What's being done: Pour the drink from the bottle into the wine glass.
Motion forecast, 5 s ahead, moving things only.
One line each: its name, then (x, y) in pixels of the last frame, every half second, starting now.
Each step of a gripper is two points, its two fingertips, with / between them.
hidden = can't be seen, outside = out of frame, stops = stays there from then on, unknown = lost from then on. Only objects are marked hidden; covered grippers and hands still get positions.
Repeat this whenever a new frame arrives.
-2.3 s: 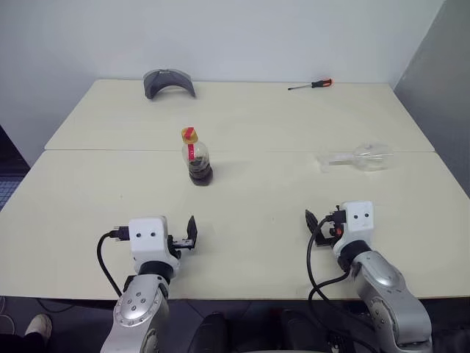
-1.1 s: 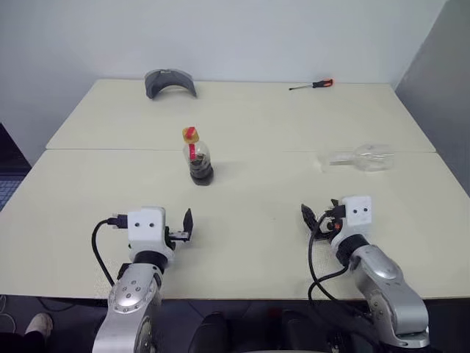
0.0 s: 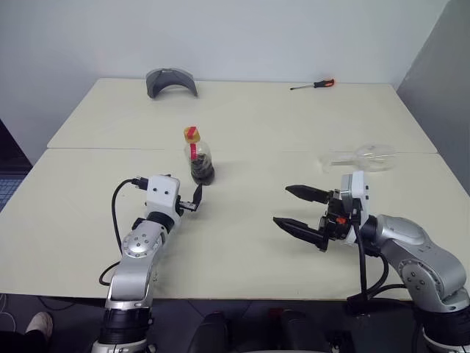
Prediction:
plastic drink bottle with yellow cap: (199, 157) (201, 156) (204, 153) (201, 156) (201, 155) (201, 153) (202, 151) (205, 149) (207, 149) (205, 149) (211, 153)
left gripper: (168, 175)/(201, 184) (167, 166)/(199, 176) (167, 161)/(199, 170) (167, 163)/(199, 173) (179, 161)/(211, 170) (185, 156)/(216, 165) (188, 151)/(218, 159) (193, 145)/(222, 152) (195, 142)/(224, 148) (195, 142)/(222, 148) (206, 145)/(228, 154)
right gripper: (272, 218)/(285, 188) (273, 211)/(286, 182) (271, 204)/(285, 175) (270, 200)/(285, 172) (270, 202)/(285, 173) (269, 204)/(284, 175) (268, 203)/(283, 175) (268, 200)/(283, 173) (267, 198)/(283, 171) (266, 199)/(282, 171) (258, 173)/(277, 149)

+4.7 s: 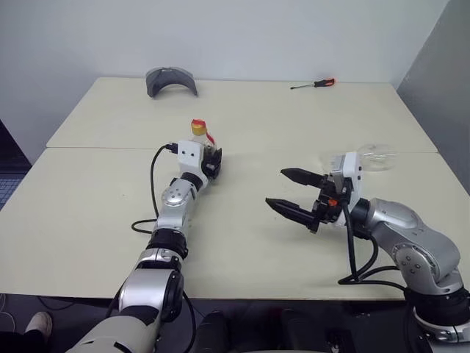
plastic drink bottle with yellow cap: (205, 150) (215, 155) (229, 152) (235, 154) (224, 157) (204, 163) (204, 178) (204, 190) (201, 193) (198, 196) (193, 193)
left gripper: (195, 143)/(221, 149) (212, 147)/(233, 158) (228, 147)/(247, 160) (235, 150)/(253, 163) (224, 152)/(243, 165) (205, 155)/(225, 168) (207, 172)/(225, 186) (208, 181)/(226, 199) (205, 182)/(224, 205) (201, 186)/(220, 210) (193, 185)/(211, 209)
right gripper: (265, 199)/(281, 171) (253, 156)/(274, 134) (230, 140)/(252, 119) (221, 135)/(244, 115) (229, 137)/(252, 117) (246, 141)/(269, 122) (257, 195)/(269, 164) (264, 203)/(274, 169) (260, 198)/(271, 165) (253, 194)/(264, 162) (250, 190)/(261, 158)

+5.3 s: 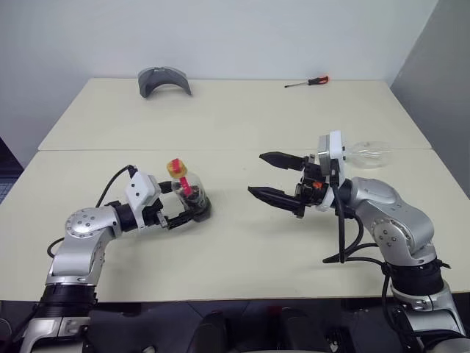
left gripper: (188, 184)/(205, 209) (186, 183)/(202, 208) (190, 189)/(203, 215) (179, 189)/(192, 216) (177, 188)/(190, 214) (179, 186)/(191, 212) (178, 183)/(190, 208) (173, 177)/(185, 202) (173, 186)/(184, 211) (180, 192)/(191, 218) (182, 183)/(193, 208)

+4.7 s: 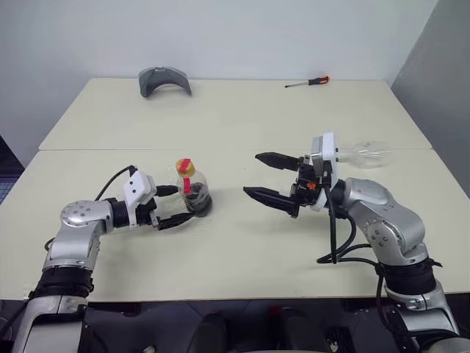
plastic drink bottle with yellow cap: (193, 189) (195, 182) (195, 180) (192, 181) (194, 180) (193, 180) (194, 180) (196, 180) (202, 179) (201, 165) (210, 168)
left gripper: (183, 188)/(195, 214) (181, 179)/(192, 204) (174, 174)/(187, 199) (173, 182)/(185, 207) (180, 186)/(192, 211) (187, 184)/(200, 209) (192, 180)/(207, 204) (199, 174)/(216, 194) (208, 171)/(224, 185) (209, 159)/(222, 174) (218, 163)/(232, 178)
right gripper: (243, 189)/(255, 156) (243, 189)/(256, 156) (243, 190)/(256, 157) (244, 190)/(256, 157) (243, 190)/(254, 157) (243, 193)/(255, 159) (242, 193)/(254, 158) (242, 192)/(253, 158) (243, 192)/(256, 158) (234, 173)/(248, 138) (214, 140)/(234, 112)

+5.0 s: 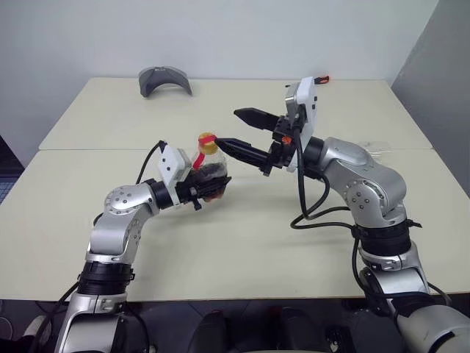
plastic drink bottle with yellow cap: (210, 168) (218, 163) (221, 161) (221, 161) (223, 181) (228, 188) (226, 169) (224, 164) (227, 162) (227, 163) (229, 169)
left gripper: (218, 163)/(232, 178) (225, 158)/(240, 173) (228, 156)/(243, 171) (228, 156)/(242, 171) (236, 177)/(246, 193) (244, 185)/(252, 203) (240, 168)/(250, 183) (235, 162)/(247, 177) (236, 160)/(248, 175) (236, 160)/(249, 176) (241, 167)/(252, 182)
right gripper: (214, 140)/(234, 112) (208, 142)/(228, 114) (205, 138)/(221, 115) (208, 132)/(217, 121) (205, 149)/(205, 136) (201, 163)/(198, 148) (234, 148)/(237, 129) (228, 140)/(236, 116) (208, 134)/(216, 110) (205, 140)/(211, 120) (211, 141)/(213, 127)

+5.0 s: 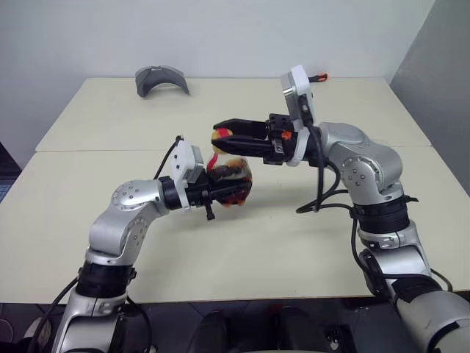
plastic drink bottle with yellow cap: (229, 169) (226, 173) (222, 176) (220, 176) (220, 171) (219, 170) (217, 168) (217, 165) (216, 163) stops
left gripper: (241, 167)/(252, 182) (237, 170)/(248, 185) (234, 172)/(245, 188) (230, 171)/(242, 186) (230, 167)/(242, 182) (228, 166)/(240, 182) (226, 164)/(239, 180) (225, 161)/(238, 176) (225, 159)/(238, 174) stops
right gripper: (211, 141)/(213, 127) (214, 144)/(219, 125) (218, 148)/(226, 122) (214, 152)/(225, 121) (195, 143)/(209, 113) (197, 143)/(212, 113) (227, 143)/(239, 115) (227, 143)/(237, 114) (226, 136)/(238, 107) (225, 129)/(238, 101) (237, 144)/(247, 118)

